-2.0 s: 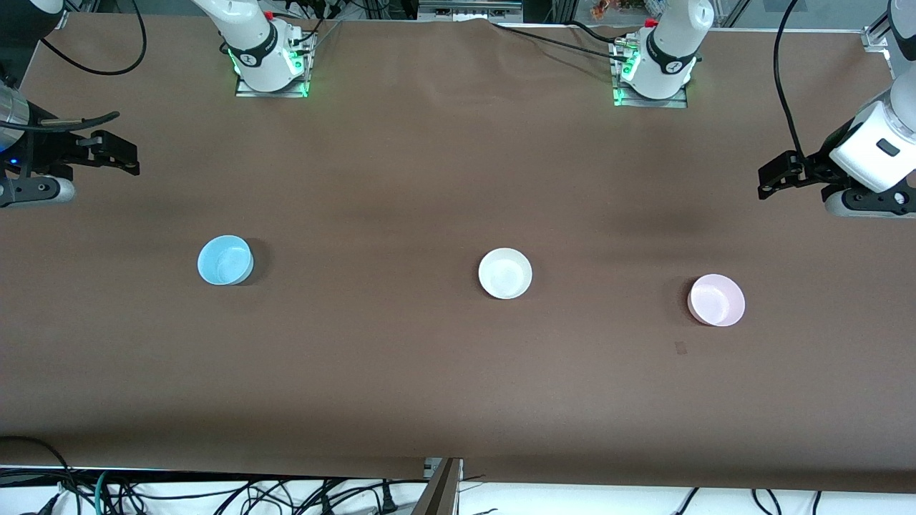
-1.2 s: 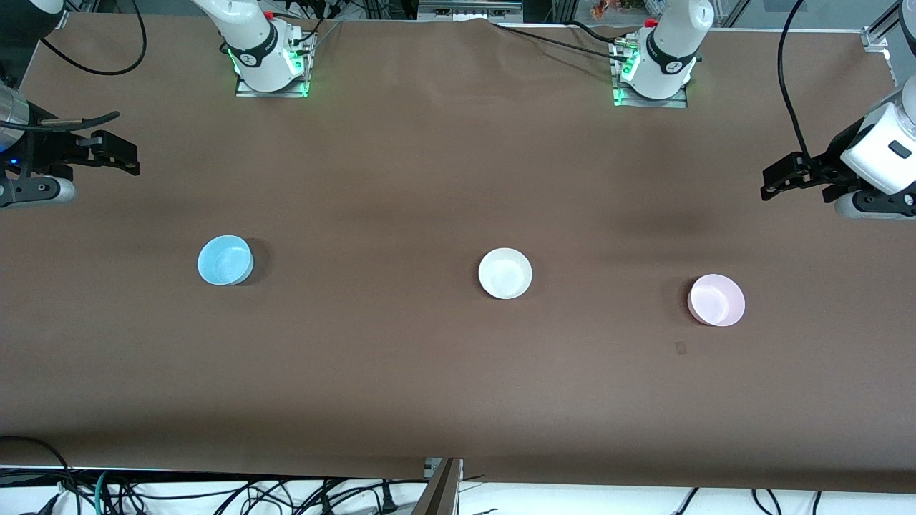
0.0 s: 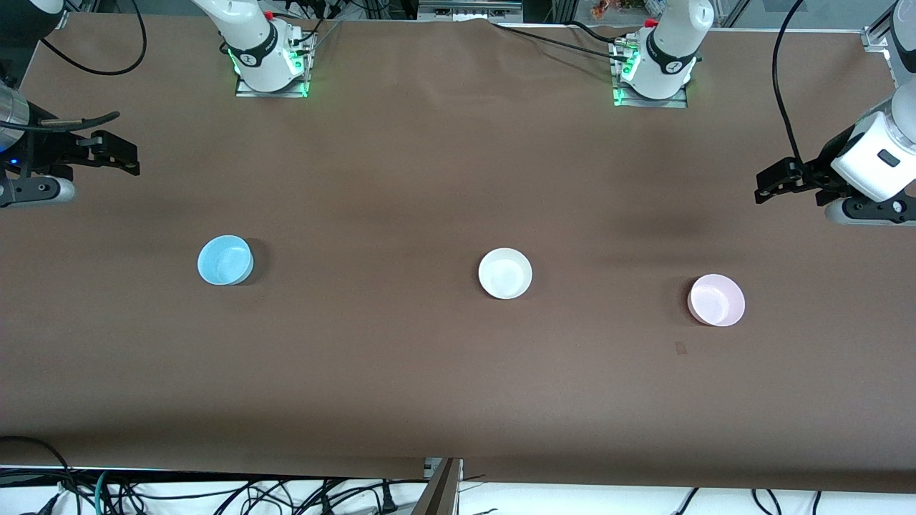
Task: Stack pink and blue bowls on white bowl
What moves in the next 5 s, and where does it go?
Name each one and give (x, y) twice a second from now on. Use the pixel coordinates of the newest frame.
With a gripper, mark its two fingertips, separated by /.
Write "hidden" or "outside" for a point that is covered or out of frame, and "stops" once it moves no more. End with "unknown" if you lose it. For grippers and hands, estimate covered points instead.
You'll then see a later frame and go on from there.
pink bowl: (716, 300) (716, 300) (716, 300) (716, 300) (716, 300) (716, 300) (716, 300) (716, 300) (716, 301) (718, 302) (693, 284)
robot's left gripper: (758, 198)/(814, 199) (753, 204)/(807, 205) (774, 235)/(829, 237) (800, 248)/(855, 259) (760, 266)/(807, 281) (743, 287)/(783, 309) (731, 296)/(767, 322) (725, 307)/(759, 331) (726, 311)/(752, 331) (736, 320)/(738, 322) (715, 305)/(716, 306)
robot's right gripper: (73, 175)/(134, 170) (73, 175)/(134, 170) (73, 175)/(134, 170) (74, 175)/(134, 170) (76, 176)/(137, 170) (76, 182)/(137, 176) (75, 183)/(136, 177) (75, 183)/(136, 178) (73, 185)/(134, 180) (88, 192)/(147, 186) (96, 201)/(152, 196)

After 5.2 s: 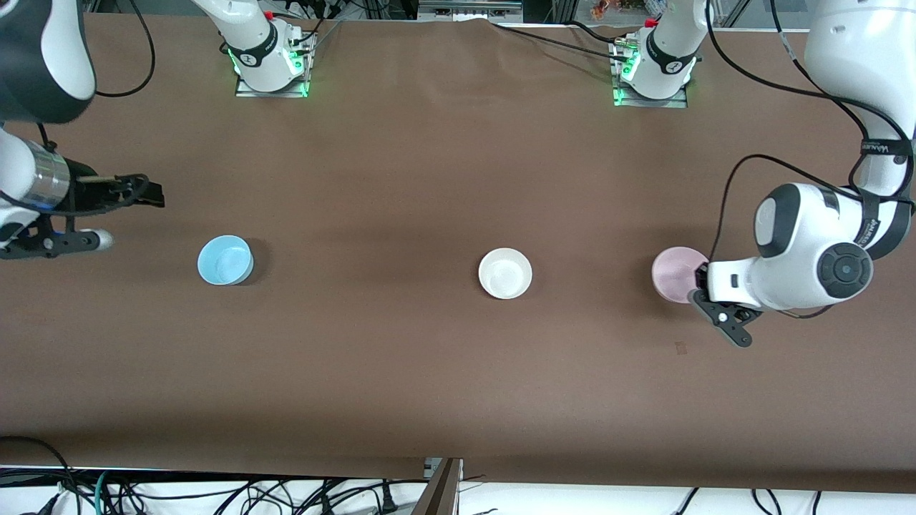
pink bowl: (680, 275) (605, 272) (530, 269) (512, 271) (505, 270) (505, 270) (503, 270) (505, 273) stops
blue bowl: (225, 260) (225, 260) (225, 260) (225, 260) (225, 260) (225, 260) (225, 260) (225, 263) (225, 267) (249, 273) (328, 265)
robot's left gripper: (701, 296)/(702, 297) (598, 259)/(599, 260) (541, 266)/(543, 266) (534, 273)/(535, 273) (527, 270)/(529, 270) (528, 270)/(529, 270) (524, 271)/(525, 271) (517, 271)/(530, 272) (520, 262)/(560, 264) (601, 252)/(647, 252) (656, 223)/(709, 227)
robot's right gripper: (104, 206)/(158, 201) (128, 239)/(177, 234) (136, 262)/(182, 259) (152, 264)/(193, 263) (171, 263)/(206, 266) (177, 258)/(211, 261) (185, 261)/(216, 263) (196, 264)/(213, 265) (203, 266)/(203, 266) (224, 275)/(225, 275) (310, 264)/(311, 264)

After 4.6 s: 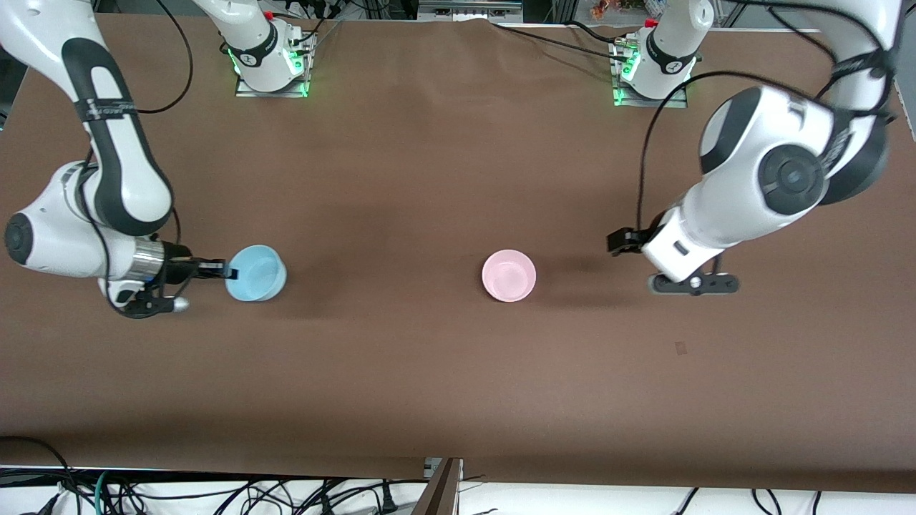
blue bowl: (255, 273) (343, 263) (428, 255) (471, 262) (494, 267) (508, 270) stops
robot's left gripper: (615, 250)/(663, 250) (668, 220)/(721, 225) (752, 211)/(811, 218) stops
robot's right gripper: (235, 275)/(236, 274) (324, 262)/(325, 262) (403, 253)/(404, 253) (450, 255)/(451, 255) (471, 264)/(471, 264) (485, 262)/(486, 263) (486, 261)/(487, 261) (487, 259)/(489, 259) (473, 264)/(493, 270) (435, 270)/(474, 276) (354, 281)/(397, 277)

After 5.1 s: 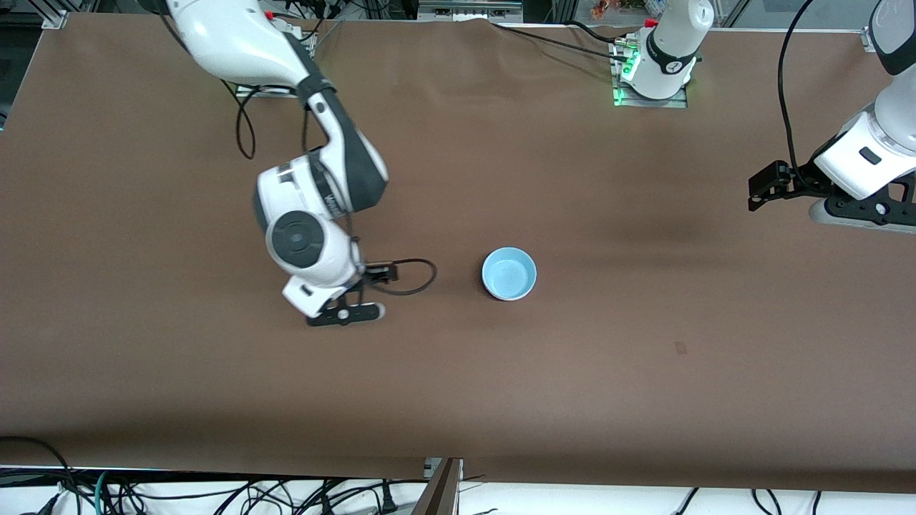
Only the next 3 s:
robot's right gripper: (341, 284)/(384, 279) (269, 276)/(314, 271) (173, 232)/(223, 227) (114, 191)/(169, 187) (100, 175)/(159, 171) (81, 173)/(142, 169) (79, 173)/(141, 169)

